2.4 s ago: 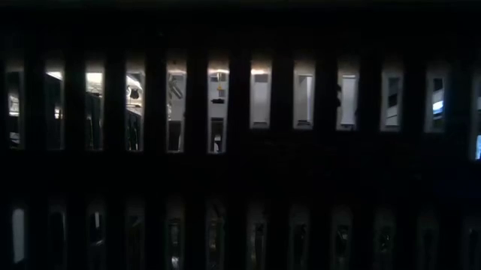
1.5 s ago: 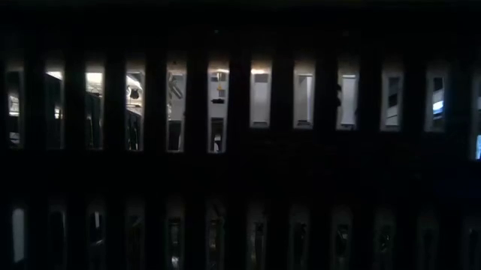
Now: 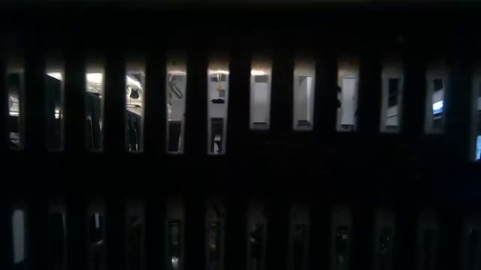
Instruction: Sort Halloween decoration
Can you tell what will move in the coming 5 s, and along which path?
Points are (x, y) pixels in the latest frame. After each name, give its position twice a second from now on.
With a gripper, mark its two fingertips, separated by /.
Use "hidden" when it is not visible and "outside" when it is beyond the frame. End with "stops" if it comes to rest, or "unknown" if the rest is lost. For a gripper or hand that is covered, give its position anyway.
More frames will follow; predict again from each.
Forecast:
right gripper: outside outside outside outside outside outside outside (259, 100)/(266, 111) outside outside (361, 164)/(391, 168)

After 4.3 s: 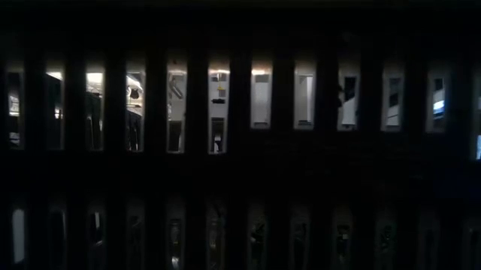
right gripper: outside (361, 154)/(391, 157) (361, 180)/(391, 184) (365, 187)/(387, 187) (365, 178)/(385, 180) (365, 169)/(383, 173) (310, 103)/(319, 111) (289, 109)/(304, 116) (274, 127)/(289, 135) outside outside

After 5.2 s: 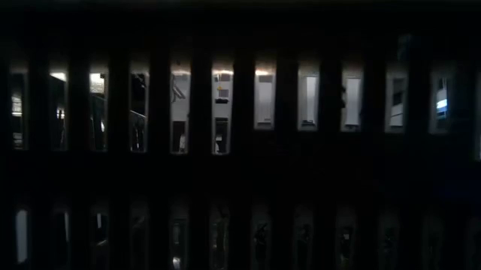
black slotted plastic crate: (247, 135) (247, 135) (247, 135) (247, 135) (243, 135) (234, 135) stops

